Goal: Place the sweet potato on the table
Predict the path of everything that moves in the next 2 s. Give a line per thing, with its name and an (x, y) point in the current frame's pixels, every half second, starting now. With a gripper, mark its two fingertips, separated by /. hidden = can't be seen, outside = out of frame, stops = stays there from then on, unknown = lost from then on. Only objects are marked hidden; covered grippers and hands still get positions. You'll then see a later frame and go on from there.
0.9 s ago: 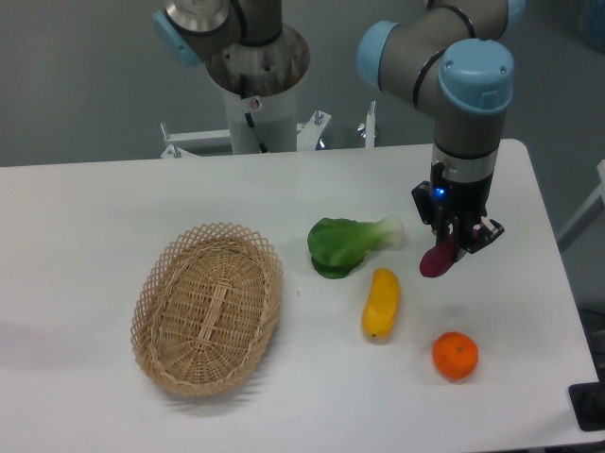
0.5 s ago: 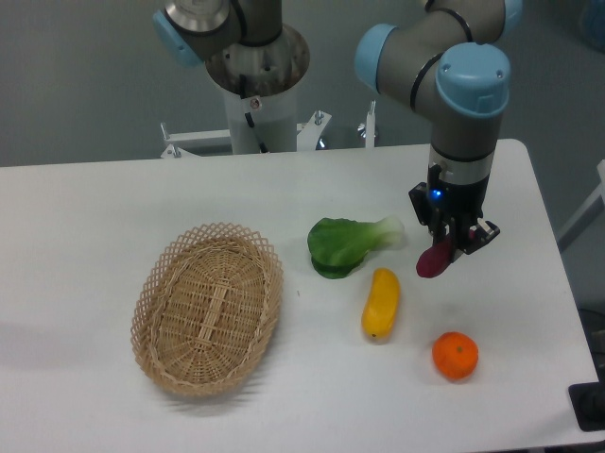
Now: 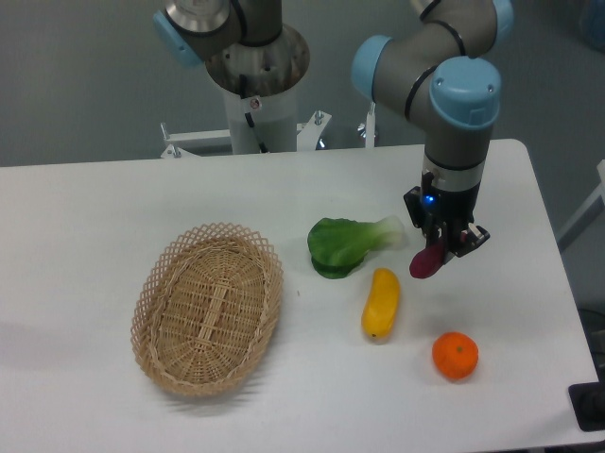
purple sweet potato: (430, 260) (431, 266) (432, 273) (436, 275) (440, 275)
gripper: (430, 247)/(446, 260) (431, 254)/(446, 267) (432, 262)/(446, 274) (431, 262)/(462, 282) (430, 260)/(478, 288)

